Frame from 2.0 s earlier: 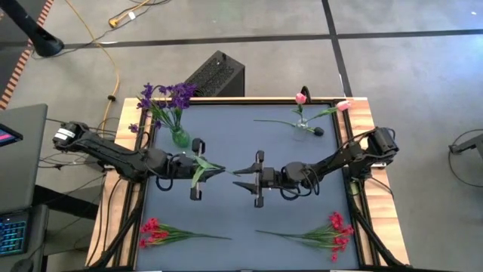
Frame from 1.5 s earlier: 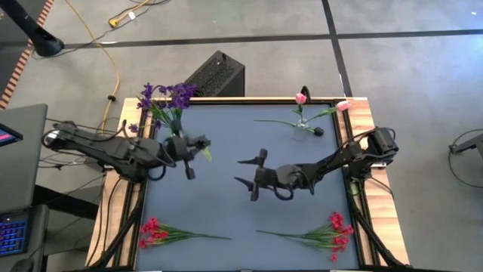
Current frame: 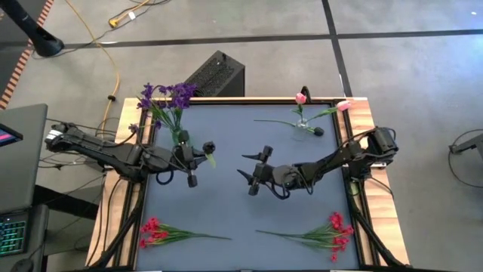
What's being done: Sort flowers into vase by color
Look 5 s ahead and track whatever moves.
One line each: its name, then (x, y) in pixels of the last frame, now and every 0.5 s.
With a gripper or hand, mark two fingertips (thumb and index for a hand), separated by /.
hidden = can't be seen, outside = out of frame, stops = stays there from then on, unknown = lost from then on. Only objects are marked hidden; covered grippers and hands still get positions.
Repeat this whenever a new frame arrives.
black tulip: (204, 155) (209, 163) (212, 166) (197, 143) (181, 119) (177, 118) (177, 118) (176, 119) (175, 117) (174, 115) (174, 113)
robot's left gripper: (213, 155)/(213, 155) (219, 166)/(219, 166) (221, 161)/(221, 161) (191, 130)/(191, 130) (184, 119)/(184, 119) (180, 118)/(180, 118) (180, 120)/(180, 120) (180, 121)/(180, 121) (184, 122)/(184, 122) (179, 117)/(179, 117) (182, 120)/(182, 120)
robot's right gripper: (237, 169)/(242, 156) (238, 173)/(242, 158) (241, 178)/(245, 163) stops

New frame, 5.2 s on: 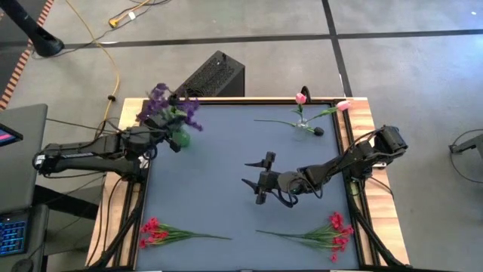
robot's left gripper: (179, 119)/(179, 119) (177, 119)/(177, 119) (179, 121)/(179, 121) (172, 120)/(172, 120) (176, 124)/(176, 124) (176, 126)/(176, 126) (175, 128)/(175, 128) (171, 128)/(175, 130) (175, 133)/(181, 139) (180, 155)/(184, 161) (186, 180)/(186, 187)
robot's right gripper: (241, 179)/(245, 164) (241, 179)/(245, 164) (241, 178)/(245, 164) (241, 179)/(245, 164) (240, 178)/(244, 163) (241, 179)/(244, 164) (241, 179)/(244, 164) (241, 179)/(244, 164) (241, 179)/(244, 164) (241, 193)/(244, 178) (260, 226)/(261, 210)

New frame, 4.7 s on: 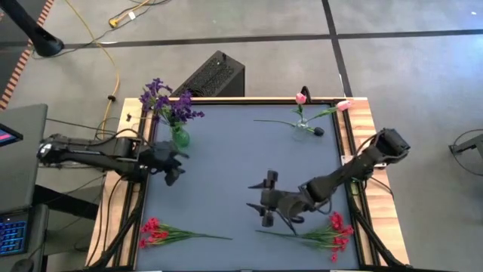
human hand: outside outside outside outside outside outside outside (301, 266)/(318, 250) (304, 258)/(328, 235) (305, 266)/(328, 246) (307, 270)/(329, 255)
robot's left gripper: (182, 165)/(185, 171) (187, 189)/(187, 198) (197, 215)/(194, 224) (204, 222)/(201, 231) (222, 209)/(221, 217) (228, 195)/(227, 203) (228, 180)/(228, 188) stops
robot's right gripper: (246, 204)/(248, 188) (270, 237)/(271, 221) (278, 241)/(279, 226) (271, 231)/(273, 217) (250, 203)/(253, 189) (242, 179)/(244, 166) (228, 122)/(232, 108) (270, 62)/(280, 55) (279, 88)/(287, 81) (283, 109)/(289, 100) (287, 125)/(292, 117)

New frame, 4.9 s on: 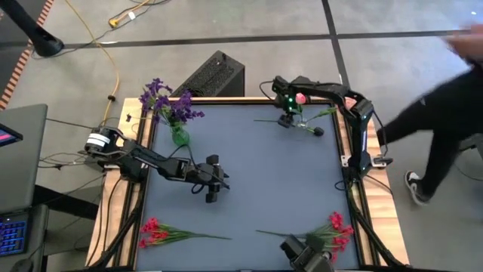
black tulip: (293, 126) (293, 126) (291, 125) (284, 93) (261, 69) (247, 75) (253, 111) (251, 145) (241, 171) (238, 168) (236, 167)
human hand: (307, 270)/(329, 255) outside outside (297, 259)/(299, 238) outside outside outside outside outside outside outside
robot's left gripper: (229, 178)/(229, 186) (229, 178)/(229, 186) (229, 179)/(229, 186) (229, 179)/(229, 186) (229, 179)/(229, 186) (221, 187)/(221, 194) (203, 189)/(203, 197) (201, 191)/(200, 199) (216, 197)/(215, 205) (223, 189)/(222, 197) (224, 186)/(223, 191)
robot's right gripper: (286, 124)/(291, 115) (289, 127)/(293, 121) (287, 123)/(287, 123) (276, 94)/(276, 94) (254, 58)/(254, 58) (234, 74)/(234, 74) (238, 116)/(238, 116) (242, 164)/(242, 164) (232, 181)/(232, 181) (227, 180)/(227, 180) (226, 177)/(226, 177)

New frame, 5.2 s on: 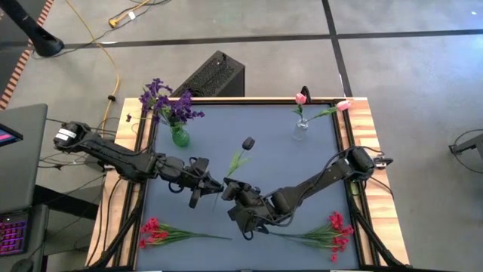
black tulip: (235, 166) (233, 165) (208, 150) (187, 135) (180, 127) (179, 125) (179, 122) (179, 121) (180, 123) (174, 129) (172, 133)
robot's left gripper: (224, 188)/(223, 190) (224, 187)/(224, 187) (206, 164)/(206, 164) (189, 140)/(189, 140) (182, 134)/(182, 134) (181, 128)/(181, 128) (182, 129)/(182, 129) (180, 126)/(180, 126) (179, 128)/(180, 129) (179, 128)/(184, 133) (177, 131)/(182, 137)
robot's right gripper: (225, 178)/(225, 178) (225, 183)/(221, 182) (237, 190)/(232, 183) (246, 179)/(244, 168) (246, 171)/(244, 160) (247, 168)/(245, 159) (250, 169)/(249, 164) (250, 171)/(249, 166) (249, 171)/(249, 166) (249, 171)/(248, 166) (249, 190)/(248, 184)

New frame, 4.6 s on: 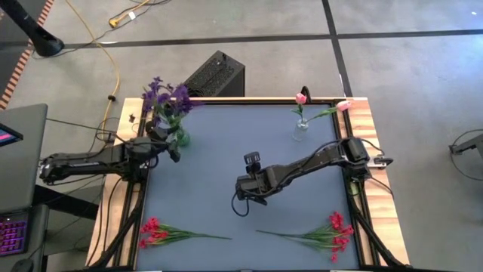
black tulip: (173, 130) (172, 134) (170, 138) (169, 141) (173, 134) stops
red flower bunch: (315, 236) (315, 236) (315, 236) (315, 236) (315, 236) (315, 236) (315, 236) (315, 236) (306, 223) (282, 188) (280, 151)
robot's left gripper: (178, 128)/(184, 134) (177, 131)/(182, 136) (172, 137)/(178, 143) (164, 154)/(168, 161) (162, 144)/(165, 152) (159, 163)/(158, 172) (161, 165)/(159, 174) (161, 164)/(159, 173) (160, 163)/(158, 172) (157, 162)/(157, 171) (153, 162)/(153, 171)
robot's right gripper: (250, 173)/(248, 168) (251, 193)/(249, 188) (258, 198)/(256, 192) (276, 214)/(275, 208) (278, 220)/(277, 214) (286, 232)/(284, 226) (283, 242)/(283, 230) (281, 242)/(281, 230) (282, 239)/(282, 233) (255, 223)/(255, 223) (246, 176)/(246, 176)

